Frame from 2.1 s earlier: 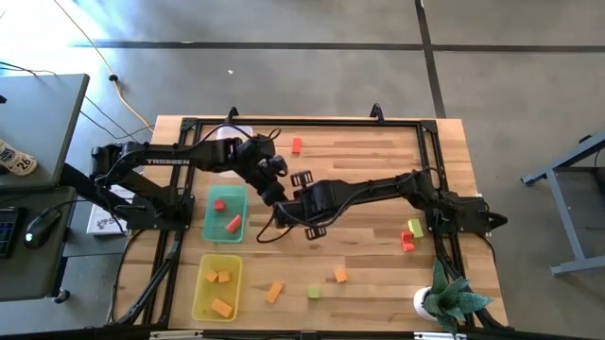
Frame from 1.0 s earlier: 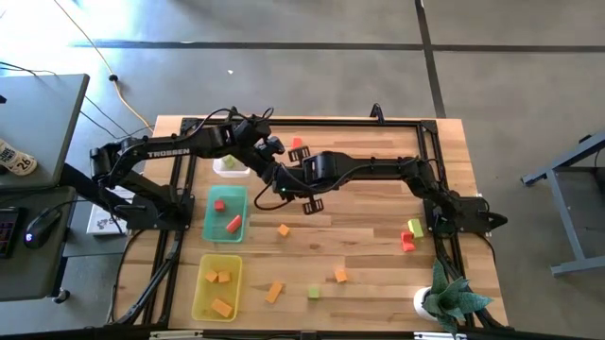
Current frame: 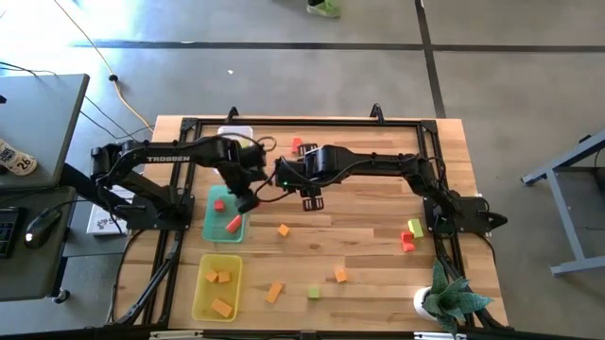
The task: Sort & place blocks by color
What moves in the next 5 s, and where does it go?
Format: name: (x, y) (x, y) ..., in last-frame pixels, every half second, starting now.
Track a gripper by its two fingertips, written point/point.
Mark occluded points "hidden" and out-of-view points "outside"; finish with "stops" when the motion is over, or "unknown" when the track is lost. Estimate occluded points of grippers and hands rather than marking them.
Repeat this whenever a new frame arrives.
robot's left gripper: (248, 203)/(249, 205) (223, 204)/(224, 206) (212, 206)/(214, 211) (217, 204)/(220, 212) (226, 194)/(229, 202) (215, 190)/(218, 197) (211, 184)/(214, 190) stops
robot's right gripper: (306, 184)/(304, 172) (309, 196)/(310, 184) (314, 209)/(317, 197) (314, 219)/(316, 207) (299, 226)/(301, 213) (282, 222)/(286, 210) (280, 229)/(283, 218) (280, 232)/(285, 223) (282, 236)/(288, 226) (284, 235)/(289, 227) (286, 238)/(289, 233)

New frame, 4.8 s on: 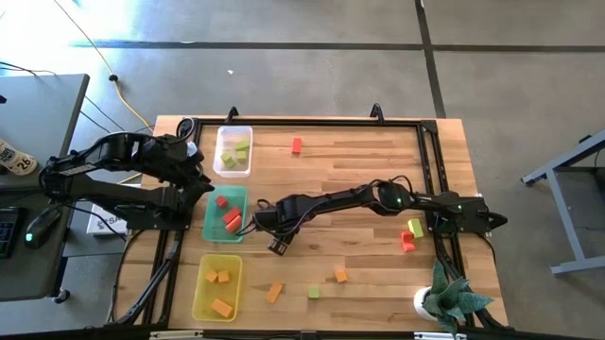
small orange block: hidden hidden hidden (284, 168) (283, 170) (272, 168) (268, 168) (264, 173) (257, 185) (250, 194) (246, 198)
robot's left gripper: (211, 182)/(214, 189) (212, 181)/(215, 188) (215, 176)/(221, 186) (224, 171)/(231, 182) (245, 161)/(249, 172) (246, 156)/(252, 165) (250, 152)/(253, 167) (256, 157)/(255, 174) (257, 173)/(252, 190) (259, 187)/(252, 204) (257, 194)/(252, 207)
robot's right gripper: (286, 236)/(288, 231) (281, 231)/(284, 226) (279, 201)/(282, 196) (287, 177)/(287, 171) (288, 177)/(286, 172) (277, 175)/(276, 171) (271, 175)/(269, 171) (270, 179)/(269, 176) (263, 194)/(262, 191) (254, 202)/(254, 199) (249, 204)/(250, 200)

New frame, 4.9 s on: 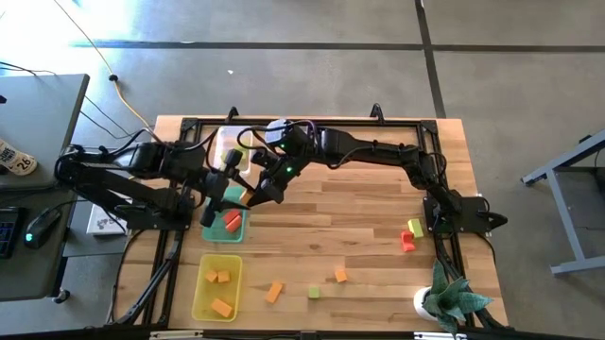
small orange block: (247, 197) (245, 199) (242, 201) (238, 205) (226, 214) (218, 233) (209, 251) hidden hidden (215, 293) (215, 293)
robot's left gripper: (258, 194)/(251, 208) (257, 196)/(253, 205) (253, 199)/(248, 207) (246, 202)/(241, 210) (233, 211)/(228, 219) (214, 229)/(209, 237) (215, 251)/(211, 259) (217, 270)/(214, 278) (216, 276)/(213, 288) (217, 272)/(214, 285) (235, 244)/(233, 257)
robot's right gripper: (249, 203)/(250, 200) (249, 204)/(250, 200) (247, 203)/(250, 197) (251, 204)/(255, 197) (265, 198)/(273, 189) (283, 206)/(291, 196) (287, 216)/(295, 204) (289, 218)/(295, 206) (292, 219)/(298, 207) (307, 223)/(314, 210) (321, 236)/(327, 223)

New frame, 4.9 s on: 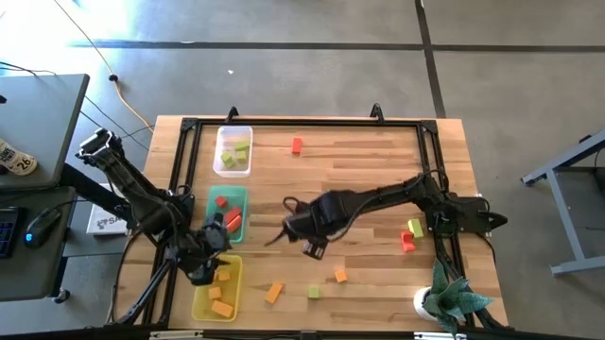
red arch block: (407, 241) (407, 241) (407, 241) (407, 241) (407, 241) (407, 241) (407, 241) (402, 239) (373, 229) (344, 219) (318, 210)
robot's left gripper: (232, 251)/(230, 264) (242, 220)/(240, 233) (247, 199)/(245, 212) (246, 185)/(245, 198) (245, 179)/(245, 191) (244, 175)/(245, 187) (244, 174)/(245, 186) (244, 174)/(245, 186) (253, 174)/(255, 186) (273, 178)/(274, 190) (280, 172)/(279, 186)
robot's right gripper: (318, 233)/(324, 219) (339, 244)/(347, 232) (342, 240)/(351, 229) (372, 229)/(384, 222) (395, 230)/(409, 226) (400, 241)/(413, 238) (405, 249)/(418, 246) (403, 250)/(415, 247) (399, 250)/(405, 248) (355, 236)/(360, 232) (319, 220)/(320, 214)

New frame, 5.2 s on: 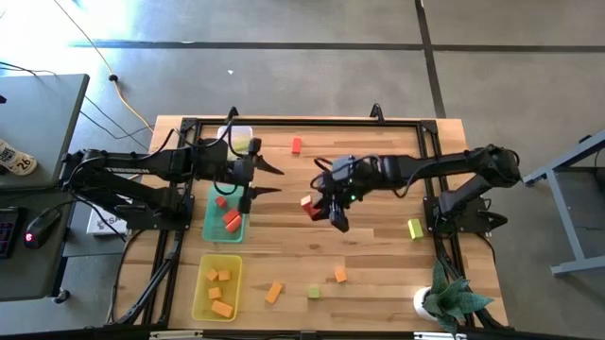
red arch block: (310, 207) (308, 204) (312, 214) (307, 216) (303, 215) (301, 214) (303, 214) (294, 217) (261, 210) (241, 210) (229, 209)
robot's left gripper: (285, 175)/(282, 189) (294, 183)/(290, 198) (302, 192)/(298, 206) (304, 200)/(298, 214) (303, 206)/(297, 219) (304, 205)/(298, 218) (303, 207)/(299, 215) (293, 210)/(290, 217) (260, 203)/(258, 210) (223, 200)/(222, 207) (224, 196)/(222, 206)
robot's right gripper: (313, 219)/(313, 213) (311, 216)/(309, 211) (318, 225)/(315, 221) (312, 227)/(311, 224) (306, 224)/(304, 221) (304, 221)/(303, 218) (303, 219)/(301, 215) (300, 212)/(299, 207) (301, 212)/(301, 206) (309, 214)/(314, 207) (315, 235)/(325, 230)

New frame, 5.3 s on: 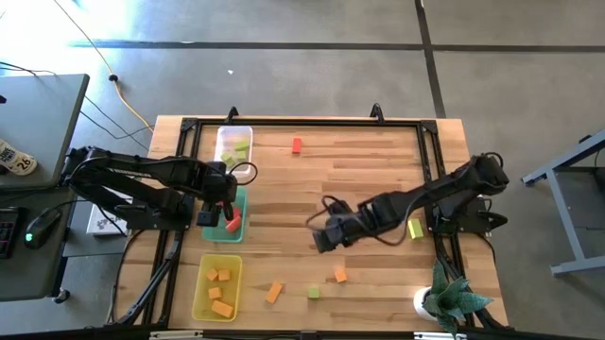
orange cube: (340, 275) hidden hidden hidden hidden hidden (261, 233) (253, 212) (253, 199) (252, 192) (252, 192)
robot's left gripper: (224, 193)/(222, 206) (226, 193)/(224, 206) (229, 193)/(228, 206) (229, 193)/(228, 206) (228, 201)/(226, 214) (223, 204)/(222, 217) (232, 204)/(227, 218) (246, 196)/(240, 211) (250, 190)/(246, 206) (259, 180)/(257, 197) (259, 186)/(258, 194)
robot's right gripper: (320, 244)/(331, 241) (333, 271)/(345, 267) (335, 276)/(347, 273) (339, 279)/(348, 276) (313, 278)/(318, 277) (274, 257)/(278, 256) (256, 238)/(258, 237) (249, 214)/(249, 214) (249, 198)/(249, 198) (249, 190)/(249, 190) (249, 190)/(249, 190)

